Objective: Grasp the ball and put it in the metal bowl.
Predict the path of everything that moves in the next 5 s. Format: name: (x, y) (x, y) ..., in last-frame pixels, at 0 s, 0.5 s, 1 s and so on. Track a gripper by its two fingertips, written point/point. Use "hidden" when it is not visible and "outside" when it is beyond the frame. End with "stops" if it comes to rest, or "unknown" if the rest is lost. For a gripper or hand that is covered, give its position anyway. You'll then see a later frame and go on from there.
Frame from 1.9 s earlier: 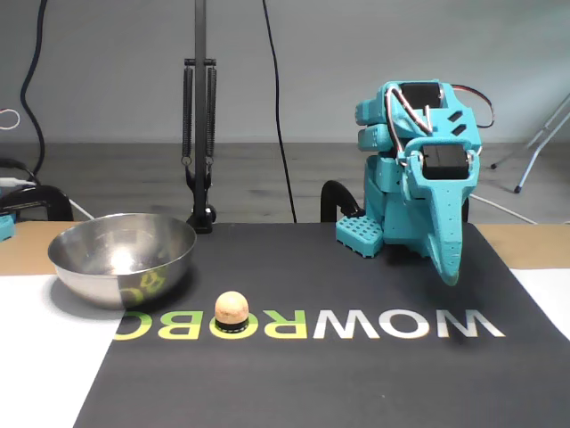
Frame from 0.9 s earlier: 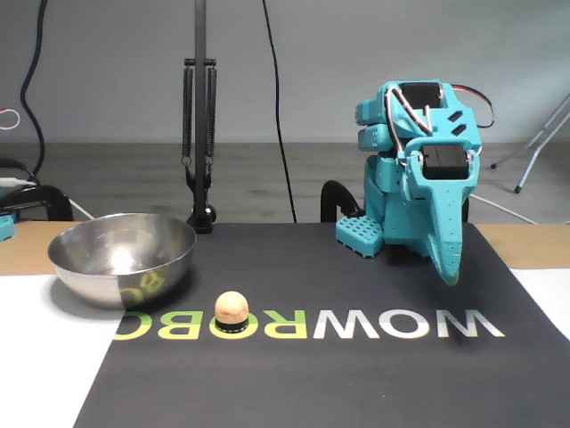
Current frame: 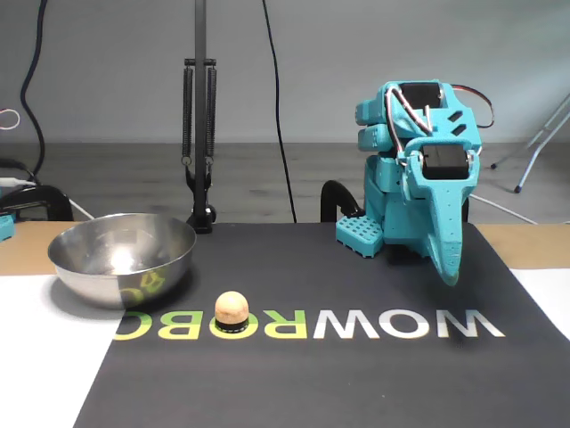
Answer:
gripper: (450, 279)/(450, 278) (450, 279)/(450, 278) (450, 279)/(450, 278) (450, 279)/(450, 278) (450, 279)/(450, 278) (450, 279)/(450, 278) (449, 277)/(450, 277) (452, 254)/(452, 253) (433, 217)/(433, 216) (384, 157)/(384, 157) (353, 175)/(354, 175)

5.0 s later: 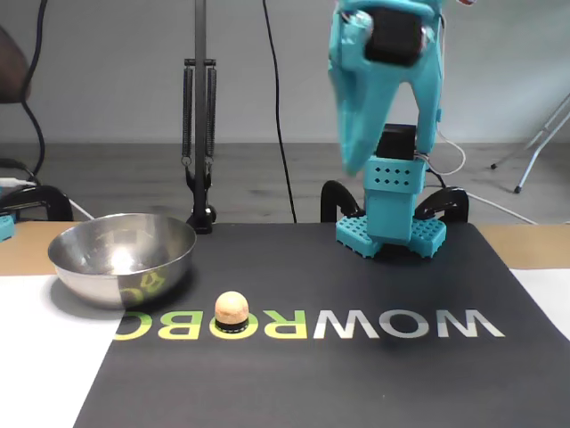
gripper: (353, 175)/(354, 175) (347, 178)/(347, 178) (343, 207)/(344, 207) (338, 208)/(339, 209) (314, 204)/(315, 204) (296, 210)/(296, 210) (267, 225)/(267, 225) (258, 264)/(258, 264) (251, 273)/(252, 273) (253, 274)/(254, 274) (258, 276)/(258, 276)

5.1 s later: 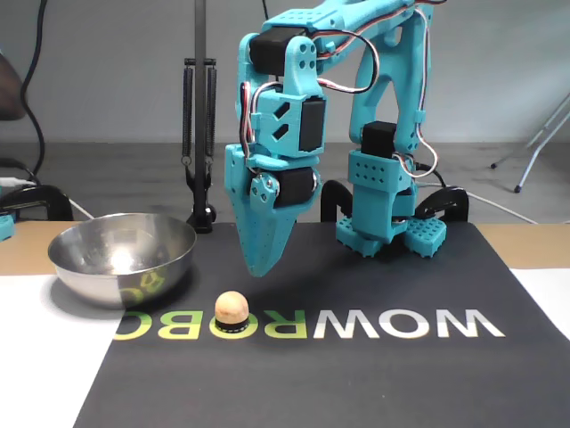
wooden ball with black base: (232, 311) (232, 311) (232, 311) (232, 311) (232, 311) (232, 311) (232, 311) (229, 312) (224, 313) (220, 316) (218, 319)
gripper: (258, 276)/(258, 276) (244, 290)/(244, 291) (243, 291)/(245, 292) (241, 293)/(262, 305) (239, 292)/(260, 305) (236, 290)/(267, 310) (235, 289)/(268, 311) (236, 289)/(269, 312) (222, 303)/(253, 328) (223, 306)/(255, 332) (222, 315)/(253, 342)

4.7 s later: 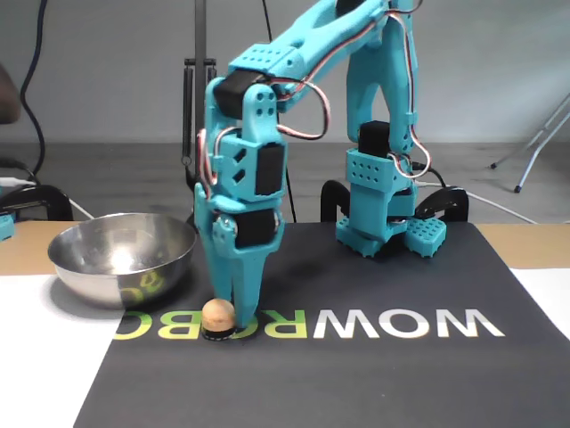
wooden ball with black base: (218, 318) (217, 319) (216, 319) (215, 320) (213, 320) (212, 320) (214, 320) (215, 303) (215, 275) (215, 247) (182, 218)
gripper: (226, 312)/(258, 338) (222, 315)/(253, 342) (216, 313)/(251, 343) (214, 313)/(249, 343) (214, 313)/(249, 343) (206, 317)/(239, 348) (199, 324)/(231, 356) (203, 327)/(238, 359) (203, 328)/(230, 354) (217, 266)/(243, 287) (152, 200)/(147, 208)

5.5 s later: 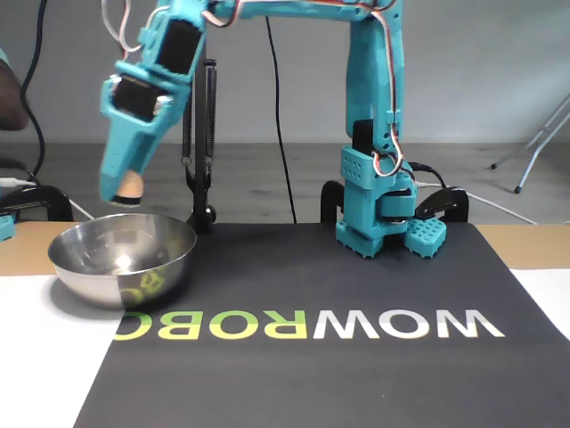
wooden ball with black base: (127, 187) (120, 203) (124, 220) (123, 226) (121, 226) (113, 253) (108, 272) stops
gripper: (119, 196)/(95, 203) (122, 213)/(76, 212) (129, 229)/(81, 231) (126, 234)/(78, 235) (126, 234)/(78, 235) (126, 233)/(67, 234) (126, 233)/(67, 234) (126, 233)/(67, 234) (126, 233)/(120, 233) (127, 236)/(121, 237) (170, 209)/(165, 209)

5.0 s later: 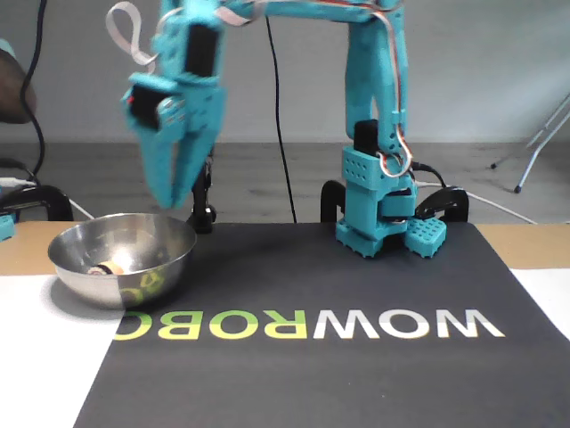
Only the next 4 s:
gripper: (170, 209)/(165, 209) (270, 206)/(266, 206) (372, 221)/(370, 222) (437, 247)/(437, 247) (443, 277)/(443, 275) (443, 262)/(443, 258) (439, 256)/(439, 251) (429, 280)/(430, 276) (429, 280)/(430, 276)

